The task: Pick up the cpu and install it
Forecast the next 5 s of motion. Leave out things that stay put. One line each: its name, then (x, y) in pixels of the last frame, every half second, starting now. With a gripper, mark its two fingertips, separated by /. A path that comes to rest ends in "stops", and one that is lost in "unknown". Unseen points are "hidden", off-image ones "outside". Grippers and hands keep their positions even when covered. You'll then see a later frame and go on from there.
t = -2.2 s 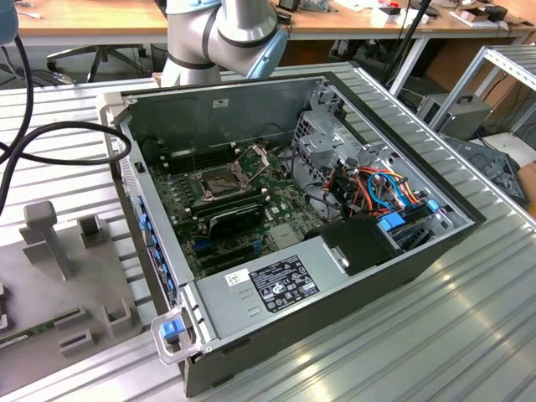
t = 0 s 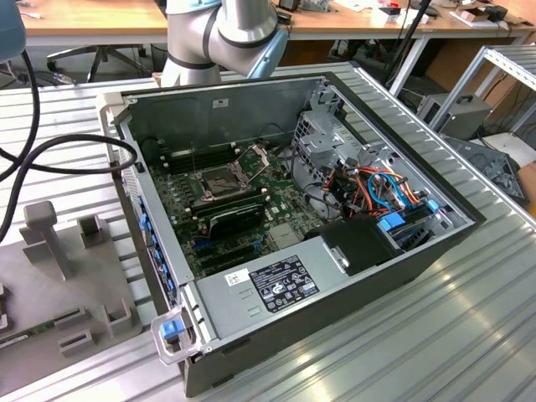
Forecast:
gripper: outside outside outside outside outside outside stops

